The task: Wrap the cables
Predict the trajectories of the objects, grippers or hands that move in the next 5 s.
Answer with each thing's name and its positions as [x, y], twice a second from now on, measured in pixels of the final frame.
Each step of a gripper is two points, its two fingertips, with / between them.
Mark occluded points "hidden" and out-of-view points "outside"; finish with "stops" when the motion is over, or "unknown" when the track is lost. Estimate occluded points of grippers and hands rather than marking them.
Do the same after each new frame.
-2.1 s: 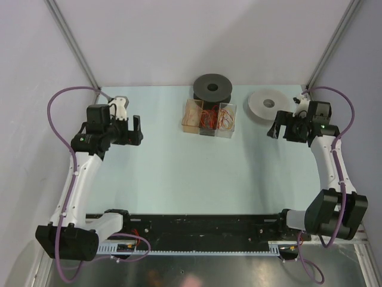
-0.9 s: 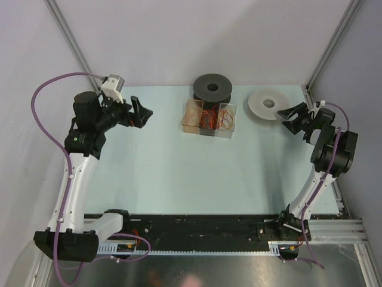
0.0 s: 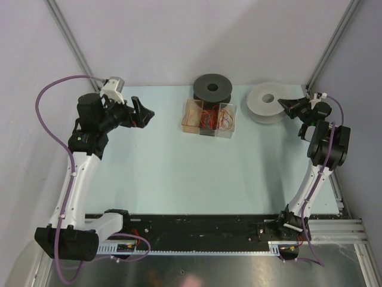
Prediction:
white spool: [268, 102] [262, 92] [212, 148] [204, 176] stops
thin pink cable: [193, 115] [193, 115] [193, 115] [193, 115] [193, 115] [193, 115] [193, 115] [193, 115] [194, 106] [192, 88] [183, 78]
robot's left gripper: [135, 109]/[153, 112] [130, 108]/[149, 110] [130, 109]/[149, 114] [134, 116]/[152, 122] [126, 110]/[147, 114] [150, 89]/[166, 103] [186, 91]/[191, 104] [194, 105]/[198, 115] [195, 105]/[195, 105] [186, 67]/[186, 67] [177, 31]/[177, 31]
robot's right gripper: [280, 100]/[280, 100] [275, 90]/[275, 90] [217, 148]/[217, 148] [210, 166]/[210, 166] [223, 140]/[232, 139] [235, 114]/[250, 102] [231, 117]/[246, 105] [235, 117]/[250, 106] [236, 119]/[251, 109] [241, 118]/[255, 109] [242, 115]/[257, 102]

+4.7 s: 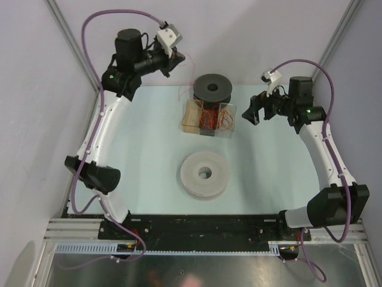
thin pink cable: [187, 82] [179, 75] [192, 125] [198, 129] [199, 141] [198, 142] [199, 140] [201, 134] [200, 122] [201, 114] [205, 114]
robot's left gripper: [185, 58]/[185, 58] [167, 32]/[167, 32] [193, 86]/[193, 86] [194, 103]/[194, 103] [194, 105]/[194, 105] [195, 107]/[195, 107] [193, 109]/[193, 109] [193, 108]/[193, 108] [174, 101]/[174, 101] [128, 98]/[128, 98] [117, 103]/[117, 103]
robot's right gripper: [243, 115]/[258, 104] [235, 118]/[248, 103] [207, 165]/[211, 143] [194, 150]/[200, 131] [197, 158]/[203, 134] [191, 173]/[191, 159] [194, 178]/[195, 154] [190, 164]/[192, 154] [220, 139]/[220, 139] [268, 124]/[268, 124] [287, 123]/[287, 123]

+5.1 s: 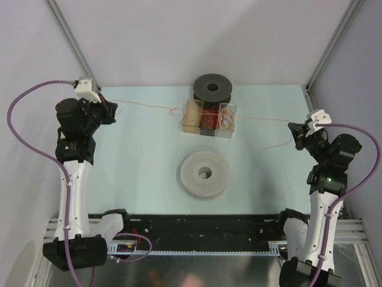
thin pink cable: [206, 114] [208, 132] [197, 152] [193, 152] [194, 152] [195, 154] [195, 154] [189, 143] [178, 141] [177, 132] [177, 146]
robot's left gripper: [116, 104]/[116, 104] [145, 116]/[145, 116] [177, 135]/[177, 135] [180, 137]/[180, 137] [180, 140]/[180, 140] [182, 144]/[182, 144] [183, 144]/[183, 144] [160, 94]/[160, 94] [152, 93]/[152, 93] [159, 98]/[159, 98] [169, 109]/[169, 109]
robot's right gripper: [290, 123]/[290, 123] [263, 146]/[275, 133] [217, 170]/[220, 147] [196, 173]/[196, 152] [199, 159]/[200, 152] [199, 166]/[200, 146] [194, 157]/[194, 157] [200, 169]/[200, 169] [207, 167]/[207, 164] [208, 168]/[210, 149] [197, 160]/[199, 141]

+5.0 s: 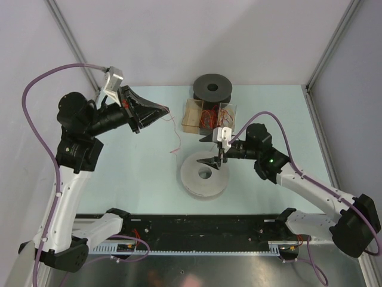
thin pink cable: [177, 146] [178, 146] [183, 145] [195, 137] [200, 140] [203, 143] [204, 145] [204, 148] [204, 149] [202, 152] [203, 154]
robot's left gripper: [169, 109]/[169, 109] [172, 112]/[172, 112] [176, 115]/[176, 115] [166, 92]/[171, 95] [171, 142]/[175, 153] [186, 148]/[188, 158] [193, 150]/[193, 150] [202, 150]/[202, 150] [200, 146]/[200, 146] [200, 148]/[200, 148] [201, 150]/[201, 150]
robot's right gripper: [197, 160]/[199, 141] [185, 160]/[186, 145] [181, 150]/[181, 146] [185, 151]/[185, 151] [198, 138]/[198, 138] [198, 140]/[198, 140] [198, 142]/[198, 142] [196, 145]/[196, 145] [209, 147]/[210, 142] [214, 149]/[215, 143] [213, 147]/[216, 137]

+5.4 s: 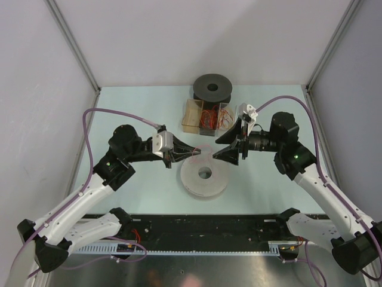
thin pink cable: [204, 155] [204, 156] [204, 156] [206, 154] [208, 148] [206, 143] [203, 142] [201, 142] [204, 148] [207, 150] [207, 150]
robot's left gripper: [201, 152]/[201, 152] [201, 152]/[201, 152] [201, 151]/[201, 151] [202, 147]/[202, 147] [201, 146]/[201, 146] [201, 149]/[201, 149] [203, 153]/[203, 153] [203, 159]/[203, 159] [204, 159]/[204, 159] [201, 153]/[201, 153] [202, 149]/[202, 149]
robot's right gripper: [213, 155]/[215, 142] [206, 164]/[206, 157] [206, 168]/[206, 167] [215, 163]/[215, 163] [225, 147]/[225, 147] [219, 125]/[219, 125] [206, 129]/[206, 129] [206, 130]/[206, 130] [201, 146]/[201, 146] [211, 157]/[217, 143] [214, 162]/[219, 149]

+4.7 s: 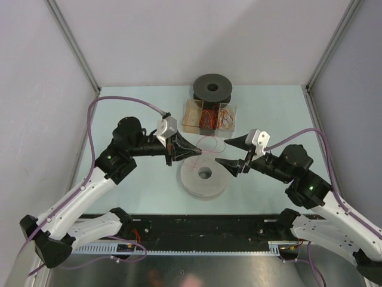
thin pink cable: [208, 150] [206, 151] [205, 146] [197, 132] [183, 120] [199, 110] [245, 105] [241, 131] [238, 157] [236, 170] [236, 171]
robot's left gripper: [201, 151]/[201, 151] [202, 149]/[202, 149] [202, 148]/[202, 148] [178, 119]/[178, 119] [141, 104]/[141, 104] [139, 85]/[139, 85] [259, 70]/[259, 70] [236, 104]/[245, 116] [184, 105]/[189, 123] [202, 133]/[204, 143] [194, 128]/[196, 137]
robot's right gripper: [215, 158]/[223, 141] [206, 168]/[210, 154] [200, 160]/[200, 160] [247, 133]/[247, 133] [277, 111]/[277, 111] [268, 83]/[268, 83] [326, 57]/[326, 57] [318, 58]/[318, 58] [233, 103]/[233, 103] [213, 129]/[213, 129] [212, 138]/[212, 138]

